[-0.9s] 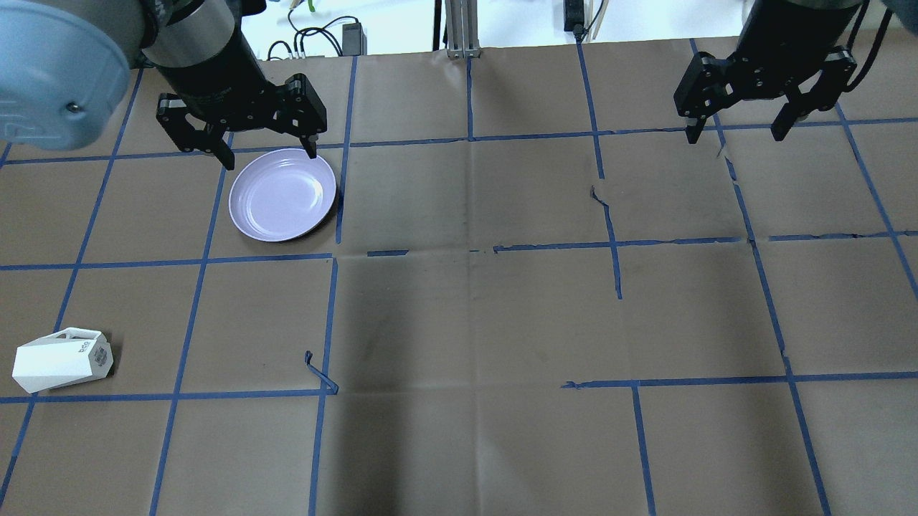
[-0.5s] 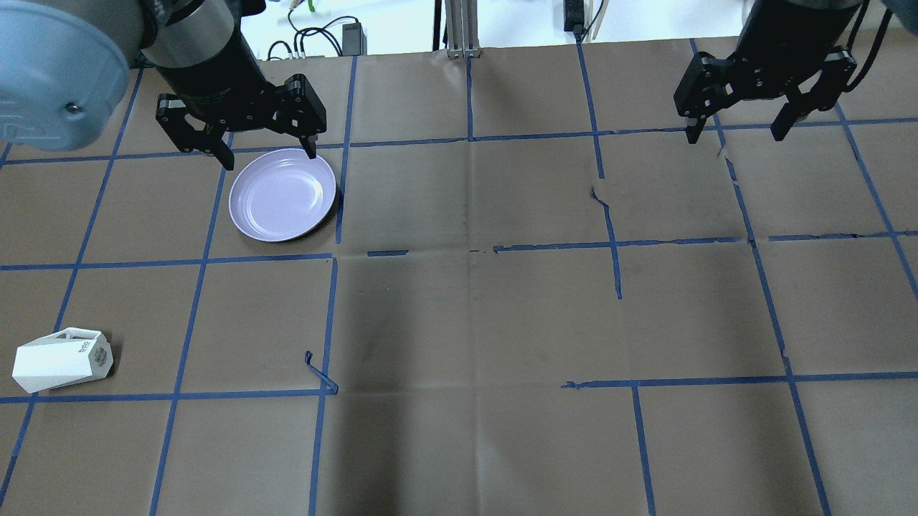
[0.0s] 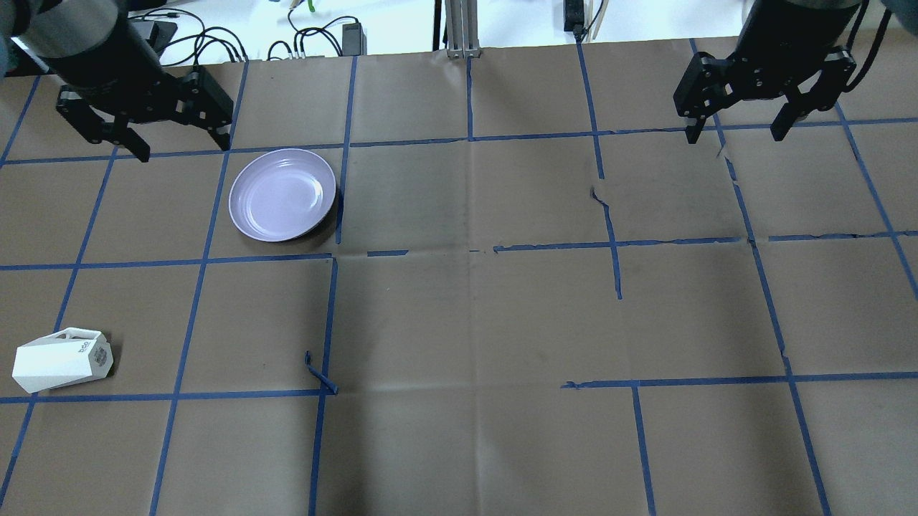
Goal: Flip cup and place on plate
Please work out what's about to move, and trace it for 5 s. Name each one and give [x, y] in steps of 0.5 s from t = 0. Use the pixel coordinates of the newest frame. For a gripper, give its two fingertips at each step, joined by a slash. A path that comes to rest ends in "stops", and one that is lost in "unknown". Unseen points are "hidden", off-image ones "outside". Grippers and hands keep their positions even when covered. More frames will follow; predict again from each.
white faceted cup: [62, 360] [62, 360] [62, 360] [62, 360] [62, 360] [62, 360] [62, 360] [61, 359] [46, 348] [28, 311] [33, 247]
robot's left gripper: [146, 162]/[222, 147] outside/[10, 207] outside outside outside [12, 377]/outside [54, 381]/[17, 373] [61, 378]/[39, 374] [42, 370]/[41, 369] outside outside

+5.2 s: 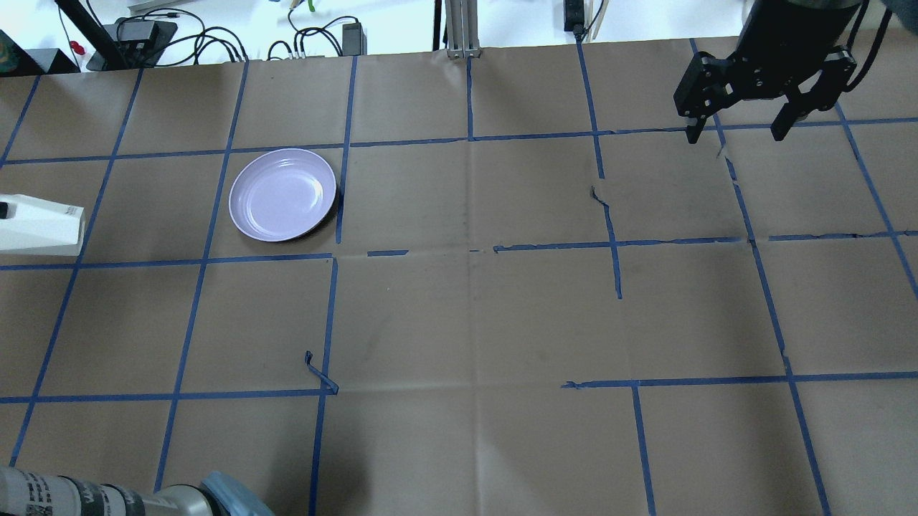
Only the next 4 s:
white faceted cup: [34, 225] [142, 146] [233, 127] [252, 139] [270, 179] [267, 196] stops
robot's left gripper: [9, 231]/[9, 229] [150, 135]/[151, 133] [260, 113]/[262, 113] [292, 146]/[294, 146] [300, 180]/[302, 180] [292, 190]/[294, 190] [264, 168]/[294, 171] [225, 163]/[289, 162] [245, 188]/[322, 178]

